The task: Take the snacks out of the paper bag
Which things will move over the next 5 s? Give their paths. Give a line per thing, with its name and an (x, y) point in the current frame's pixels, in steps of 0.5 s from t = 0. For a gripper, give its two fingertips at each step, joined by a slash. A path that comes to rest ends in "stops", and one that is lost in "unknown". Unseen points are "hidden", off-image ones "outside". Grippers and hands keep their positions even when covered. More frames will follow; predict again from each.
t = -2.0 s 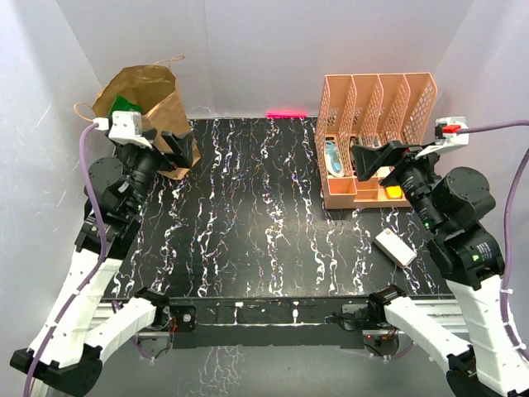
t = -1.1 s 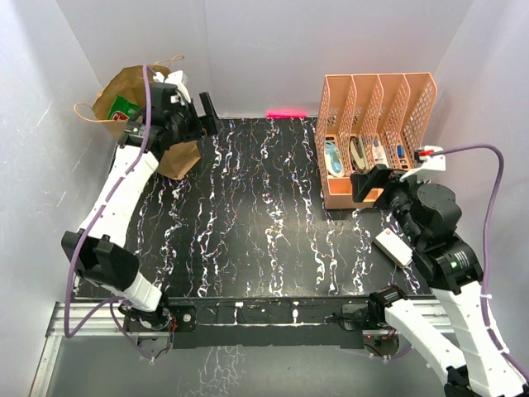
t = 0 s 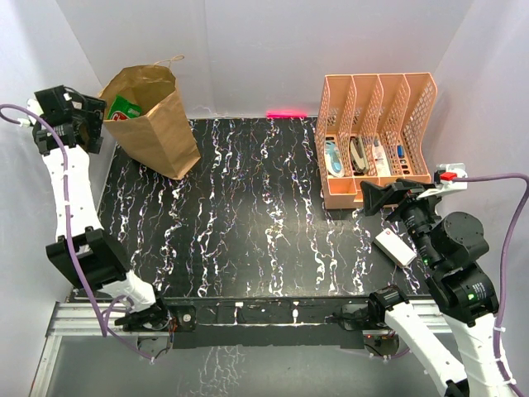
brown paper bag: (152, 122) (152, 122) (152, 122) (152, 122) (152, 122) (159, 135) (169, 151) (181, 169) (183, 179) (177, 188) (175, 191)
green Chuba chips packet: (135, 118) (135, 118) (135, 118) (135, 118) (135, 118) (148, 131) (164, 148) (177, 170) (172, 187) (157, 195) (155, 197)
blue Burts salt and vinegar packet: hidden hidden hidden hidden hidden hidden hidden (183, 160) (185, 172) (187, 181) (185, 183)
robot's left gripper: (99, 137)/(102, 107) (101, 129)/(102, 114) (93, 120)/(93, 106) (95, 118)/(94, 112) (113, 108)/(113, 107) (126, 115)/(126, 114) (185, 138)/(185, 138) (200, 180)/(200, 180) (154, 193)/(154, 193) (106, 207)/(106, 207) (106, 204)/(106, 204)
robot's right gripper: (362, 180)/(396, 178) (365, 180)/(399, 178) (368, 179)/(403, 179) (370, 178)/(404, 179) (364, 177)/(397, 177) (343, 174)/(373, 173) (329, 174)/(357, 173) (302, 173)/(325, 173) (241, 163)/(262, 160) (201, 144)/(221, 144) (194, 126)/(206, 131)

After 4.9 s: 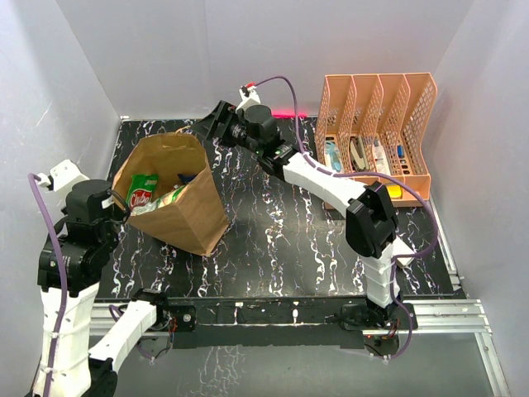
brown paper bag: (175, 191) (177, 192) (232, 177) (239, 178) (245, 180) (251, 181) (251, 181) (218, 174) (186, 161) (195, 174) (209, 185)
green Chuba chips packet: (155, 197) (157, 197) (226, 165) (234, 166) (240, 167) (246, 169) (246, 169) (217, 159) (187, 148) (194, 164) (217, 171)
blue Burts salt and vinegar packet: (185, 184) (187, 182) hidden hidden hidden hidden hidden hidden hidden (210, 187) hidden
robot's left gripper: (105, 205)/(106, 205) (113, 197)/(113, 196) (143, 174)/(150, 170) (164, 149)/(190, 136) (185, 146)/(194, 129) (196, 132)/(199, 124) (204, 131)/(204, 131) (174, 104)/(174, 103) (134, 85)/(134, 85) (174, 119)/(174, 119) (198, 135)/(198, 134)
robot's right gripper: (193, 127)/(207, 132) (213, 127)/(214, 127) (274, 149)/(275, 149) (289, 156)/(290, 157) (299, 160)/(300, 160) (301, 159)/(302, 160) (300, 160)/(301, 160) (274, 157)/(275, 157) (230, 159)/(231, 159) (249, 187)/(250, 187) (267, 202)/(277, 201)

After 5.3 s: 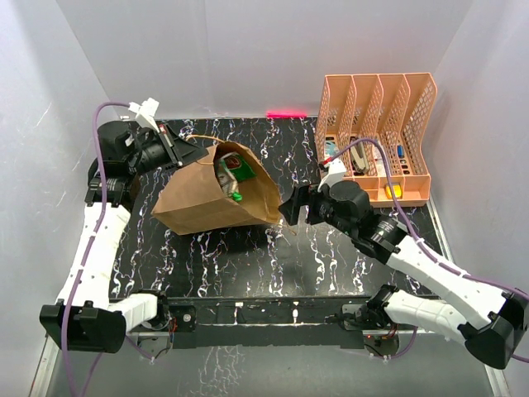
brown paper bag: (218, 193) (215, 195) (212, 199) (211, 199) (211, 198) (211, 197) (210, 195) (208, 193) (206, 190) (205, 185) (205, 184)
green Chuba chips packet: (232, 176) (233, 181) (229, 189) (228, 191) (230, 191) (233, 190) (231, 187) (238, 180) (264, 174) (314, 174) (322, 179)
blue Burts salt and vinegar packet: hidden (215, 191) (212, 198) (211, 200) (210, 200) (208, 200) (207, 199) (207, 198) (205, 196) (199, 190) (196, 187)
robot's left gripper: (206, 151)/(206, 151) (206, 161)/(206, 161) (200, 170)/(200, 170) (199, 170)/(199, 170) (194, 169)/(194, 169) (193, 166)/(194, 166) (192, 161)/(192, 161) (193, 174)/(194, 174) (195, 177)/(195, 177) (181, 169)/(181, 169) (168, 173)/(169, 173)
robot's right gripper: (280, 207)/(306, 201) (251, 208)/(271, 199) (223, 195)/(238, 192) (229, 187)/(244, 186) (229, 188)/(231, 188) (230, 175)/(231, 175) (225, 175)/(226, 175) (233, 166)/(234, 165) (251, 154)/(252, 154) (321, 162)/(322, 162) (302, 171)/(304, 170)

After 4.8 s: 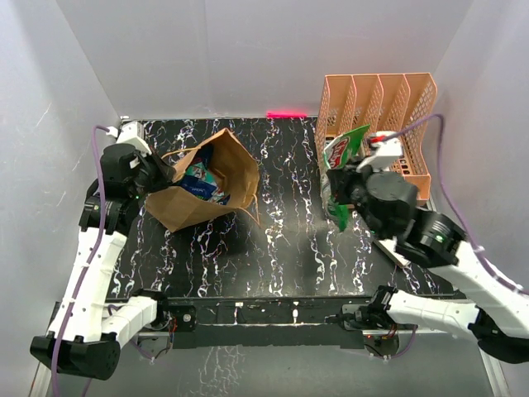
brown paper bag: (205, 183) (206, 185) (207, 186) (208, 188) (207, 187) (202, 188) (195, 197) (191, 203) stops
green Chuba chips packet: (341, 175) (302, 184) (286, 174) (275, 173) (275, 179) (274, 177) (270, 177) stops
blue Burts salt and vinegar packet: (196, 187) (195, 187) (195, 190) (196, 191) (197, 192) (196, 193) (191, 197) (184, 202) (183, 204) (180, 207) (178, 209)
blue Burts sweet chilli packet: (200, 160) (199, 165) (199, 164) (199, 164) (198, 163) (196, 164) (192, 171) (187, 182) (187, 182) (187, 184) hidden
robot's left gripper: (172, 169)/(172, 169) (177, 178)/(178, 178) (184, 167)/(184, 167) (185, 165)/(186, 165) (189, 150)/(190, 150) (190, 143)/(190, 143) (190, 154)/(191, 154) (183, 166)/(184, 166) (179, 168)/(179, 168) (178, 172)/(179, 172) (177, 174)/(178, 174)
robot's right gripper: (326, 171)/(328, 171) (305, 163)/(307, 163) (287, 158)/(292, 157) (275, 166)/(302, 161) (251, 199)/(270, 204) (240, 210)/(244, 214) (197, 225)/(200, 226) (222, 226)/(244, 223) (215, 241)/(222, 210) (186, 225)/(185, 197) (182, 214)/(177, 189)

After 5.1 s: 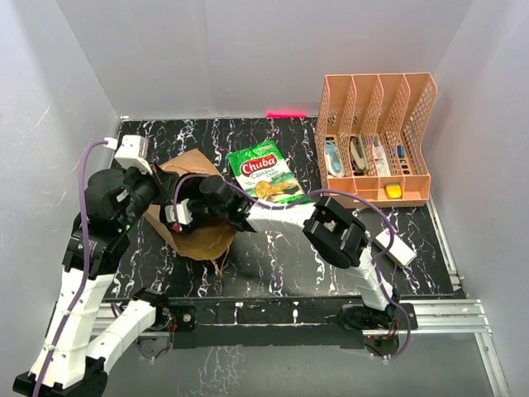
blue Burts salt and vinegar packet: (178, 210) (176, 212) (190, 214) (235, 226) (291, 205) (292, 177) (275, 173) (267, 176) stops
blue Burts sweet chilli packet: hidden hidden (187, 185) (187, 185) (188, 178) (189, 175) (189, 175) (190, 176) (190, 177) stops
robot's left gripper: (177, 174)/(178, 174) (172, 172)/(172, 172) (170, 172)/(170, 172) (167, 170)/(167, 170) (164, 149)/(164, 149) (164, 140)/(164, 140) (161, 146)/(162, 146) (162, 149)/(162, 149) (162, 151)/(162, 151) (158, 157)/(159, 157) (167, 166)/(168, 166)
robot's right gripper: (181, 212)/(177, 193) (181, 209)/(181, 208) (194, 201)/(195, 199) (247, 214)/(248, 212) (298, 200)/(300, 200) (297, 168)/(299, 168) (275, 141)/(276, 141) (290, 180)/(293, 181) (284, 190)/(302, 191) (242, 236)/(259, 220) (198, 234)/(200, 206)

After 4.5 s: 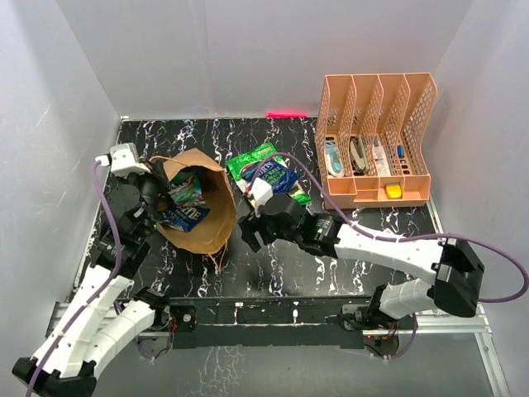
blue Burts sweet chilli packet: (190, 178) (189, 181) (189, 184) (188, 188) (185, 194) (182, 203) (179, 212) (191, 215) (224, 217) (267, 180) (269, 175)
robot's left gripper: (158, 157)/(159, 157) (167, 166)/(167, 166) (164, 166)/(164, 166) (164, 166)/(164, 166) (163, 166)/(164, 166) (163, 166)/(164, 166) (162, 166)/(162, 166) (155, 168)/(156, 168) stops
robot's right gripper: (243, 236)/(260, 220) (199, 234)/(201, 207) (199, 195)/(198, 175) (186, 180)/(183, 161) (188, 182)/(187, 176) (185, 192)/(185, 190) (185, 199)/(186, 197) (196, 189)/(196, 187) (237, 200)/(237, 198) (289, 171)/(290, 170) (281, 153)/(283, 153)

